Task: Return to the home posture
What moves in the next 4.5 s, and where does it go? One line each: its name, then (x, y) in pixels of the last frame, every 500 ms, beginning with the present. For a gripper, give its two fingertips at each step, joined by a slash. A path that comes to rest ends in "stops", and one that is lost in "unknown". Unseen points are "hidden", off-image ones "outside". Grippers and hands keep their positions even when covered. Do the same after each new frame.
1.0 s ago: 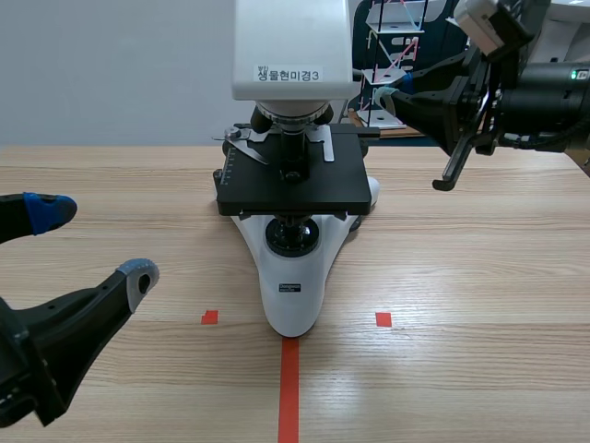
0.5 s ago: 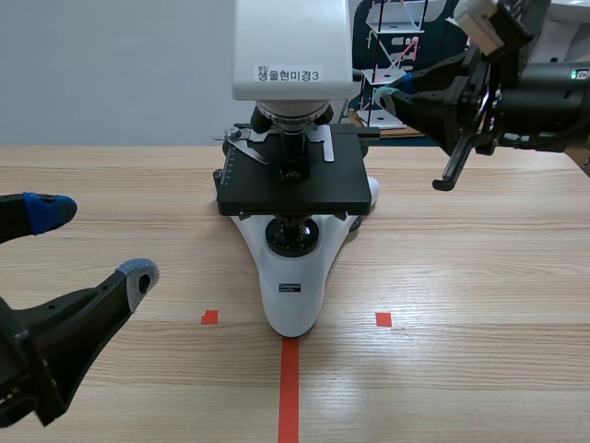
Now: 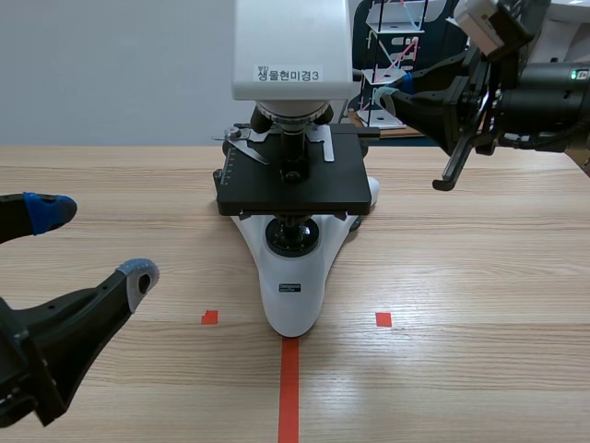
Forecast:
robot's right gripper: (389, 93)/(389, 93) (405, 94)/(405, 94) (457, 161)/(518, 100) (474, 245)/(553, 187) (473, 257)/(554, 198) stops

